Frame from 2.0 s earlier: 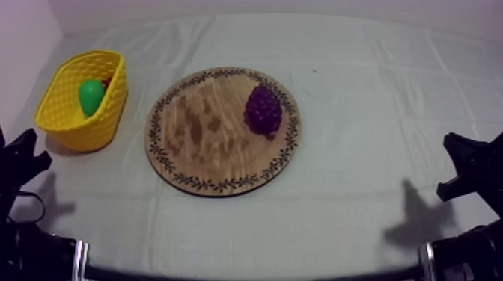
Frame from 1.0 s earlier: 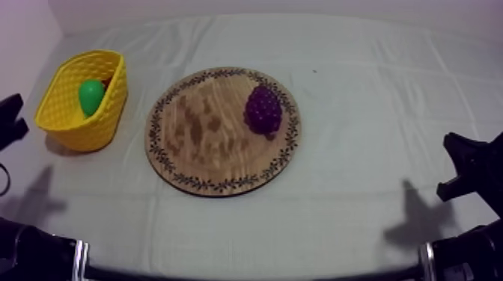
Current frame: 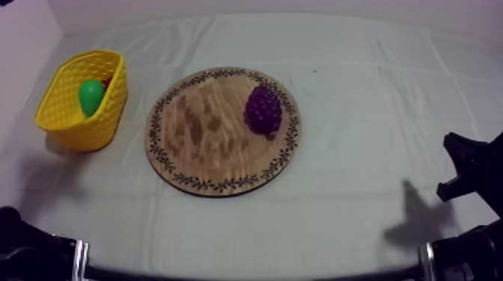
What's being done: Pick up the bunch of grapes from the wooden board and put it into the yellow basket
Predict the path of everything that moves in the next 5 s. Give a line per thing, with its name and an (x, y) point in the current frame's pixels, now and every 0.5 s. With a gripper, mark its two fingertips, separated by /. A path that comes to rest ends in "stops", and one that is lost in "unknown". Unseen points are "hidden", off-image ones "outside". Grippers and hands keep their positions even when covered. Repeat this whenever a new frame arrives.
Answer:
robot's left gripper: outside outside (219, 6)/(219, 6) (244, 58)/(244, 58) (242, 63)/(246, 64) (208, 64)/(267, 86) (206, 81)/(266, 99) (221, 98)/(278, 110) (234, 102)/(286, 108) (235, 107)/(285, 114) (242, 108)/(277, 114)

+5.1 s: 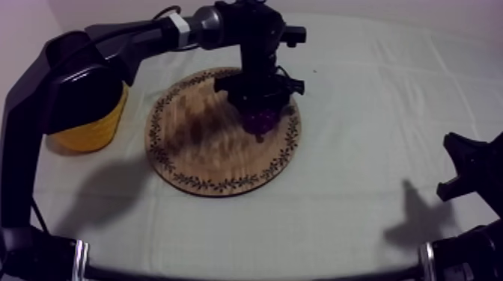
purple bunch of grapes: (259, 112) (195, 87) (131, 61) (67, 36) (73, 55) (78, 73) (81, 87) (83, 99) (86, 111) stops
robot's left gripper: (243, 108)/(276, 114) (230, 90)/(264, 100) (133, 56)/(167, 69) (62, 36)/(95, 43) (59, 53)/(90, 54) (72, 80)/(101, 82) (68, 80)/(101, 81) (58, 63)/(90, 61) (44, 48)/(47, 48) (13, 71)/(13, 71) (31, 118)/(31, 118)

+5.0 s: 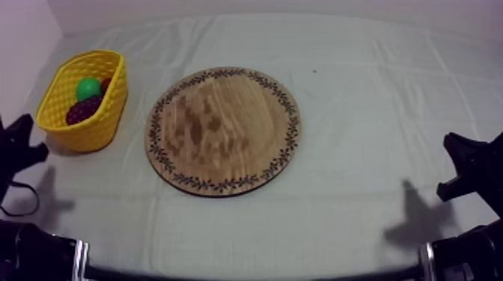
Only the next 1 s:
robot's left gripper: (31, 118)/(31, 118) (41, 132)/(41, 132) (42, 133)/(42, 133)

